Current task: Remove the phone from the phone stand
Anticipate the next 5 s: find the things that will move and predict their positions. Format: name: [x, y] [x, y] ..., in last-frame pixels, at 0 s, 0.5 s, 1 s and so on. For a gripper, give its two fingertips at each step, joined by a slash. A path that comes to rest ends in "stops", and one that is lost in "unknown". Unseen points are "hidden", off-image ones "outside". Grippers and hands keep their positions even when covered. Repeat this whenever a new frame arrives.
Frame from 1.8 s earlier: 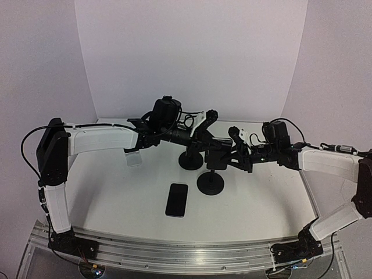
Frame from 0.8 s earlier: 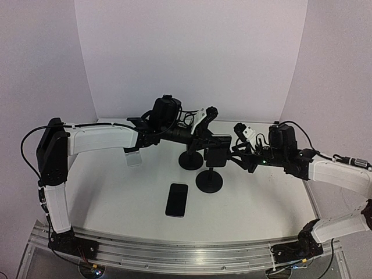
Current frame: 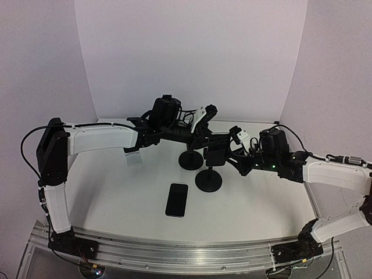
black phone in clear case: [217, 149] [216, 148] [216, 148] [216, 148] [216, 148] [217, 148] [210, 155] [205, 162] [207, 163] [202, 149] [196, 135]
robot's left gripper: [218, 140]/[218, 142] [217, 139]/[218, 141] [216, 140]/[217, 141] [216, 140]/[217, 142] [216, 140]/[217, 142] [216, 140]/[217, 142] [215, 142]/[216, 144] [207, 153]/[207, 154] [209, 153]/[210, 154] [202, 131]/[202, 131] [195, 119]/[194, 119]
robot's right gripper: [227, 158]/[229, 156] [226, 153]/[229, 151] [227, 152]/[228, 151] [228, 151]/[229, 151] [228, 151]/[228, 151] [230, 151]/[230, 151] [235, 149]/[235, 149] [264, 147]/[264, 147] [258, 147]/[260, 146] [234, 126]/[249, 119] [212, 129]/[215, 119]

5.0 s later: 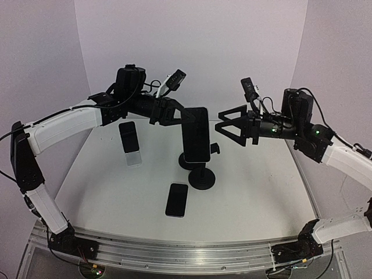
black phone in clear case: [196, 135] [195, 135] [195, 134] [200, 140] [207, 192] [215, 213] [215, 209] [207, 202] [209, 201] [208, 200] [211, 202]
robot's left gripper: [195, 119]/[195, 119] [195, 118]/[194, 119] [194, 117]/[194, 118] [193, 115]/[190, 119] [180, 111]/[179, 118] [179, 115]/[178, 122] [178, 114]/[177, 122] stops
robot's right gripper: [216, 127]/[220, 117] [202, 133]/[204, 129] [199, 131]/[199, 131] [201, 136]/[201, 136] [206, 182]/[206, 182] [217, 215]/[217, 215] [213, 202]/[213, 202] [211, 198]/[211, 198] [213, 198]/[214, 198] [212, 196]/[212, 197] [213, 194]/[219, 199]

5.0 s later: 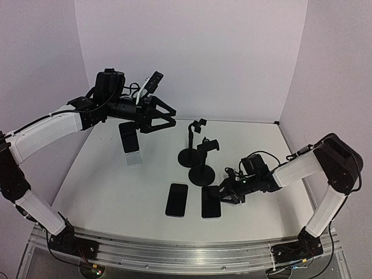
black stand with wide clamp: [204, 163] [204, 163] [204, 163] [204, 163] [204, 163] [211, 159] [235, 151] [237, 147] stops
robot's left gripper: [175, 113]/[175, 123] [175, 113]/[175, 123] [175, 114]/[174, 125] [173, 113]/[174, 124] [168, 109]/[168, 120] [165, 107]/[166, 118] [163, 108]/[165, 118] [163, 108]/[164, 118] [160, 107]/[163, 118] [130, 103]/[137, 111] [121, 113]/[127, 121]
robot's right gripper: [214, 193]/[219, 199] [224, 163]/[240, 166] [221, 172]/[237, 165] [203, 175]/[217, 167] [195, 168]/[204, 164] [200, 162]/[202, 161] [234, 151]/[236, 151] [233, 147]/[235, 147] [228, 155]/[244, 154] [233, 160]/[251, 158] [244, 144]/[262, 144]

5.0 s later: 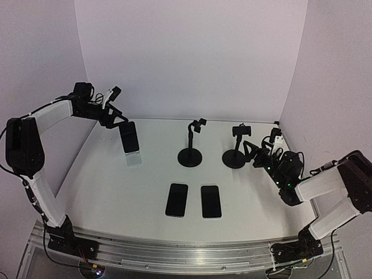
black phone with dark edges: [129, 137] [129, 137] [129, 137] [130, 137] [130, 133] [133, 138] [146, 172] [147, 187] [147, 194] [146, 195] [145, 197]
robot's left gripper: [121, 114]/[127, 121] [123, 119]/[129, 127] [126, 125]/[128, 129] [127, 127]/[128, 128] [128, 124]/[128, 125] [130, 120]/[130, 121] [146, 158]/[145, 159] [149, 176]/[149, 175] [150, 181]/[150, 181] [148, 182]/[149, 181] [147, 185]/[148, 185]
robot's right gripper: [245, 142]/[262, 142] [247, 144]/[265, 143] [243, 149]/[260, 147] [243, 147]/[260, 145] [243, 146]/[261, 144] [242, 141]/[259, 139] [229, 141]/[246, 135] [218, 152]/[233, 144] [216, 154]/[232, 147] stops

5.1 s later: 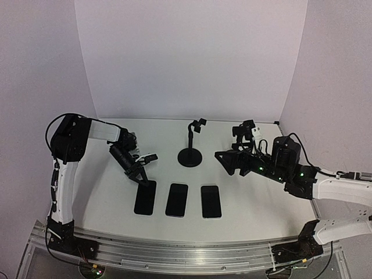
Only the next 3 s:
robot's left gripper: [147, 185]/[148, 185] [147, 182]/[149, 182] [145, 178]/[148, 179] [140, 166]/[141, 169] [109, 146]/[116, 147] [89, 153]/[105, 153] [84, 155]/[101, 153]
robot's right gripper: [216, 154]/[232, 147] [217, 153]/[233, 146] [218, 154]/[236, 148] [226, 162]/[246, 161] [259, 161]/[278, 168] [281, 163]/[298, 170] [282, 161]/[299, 167]

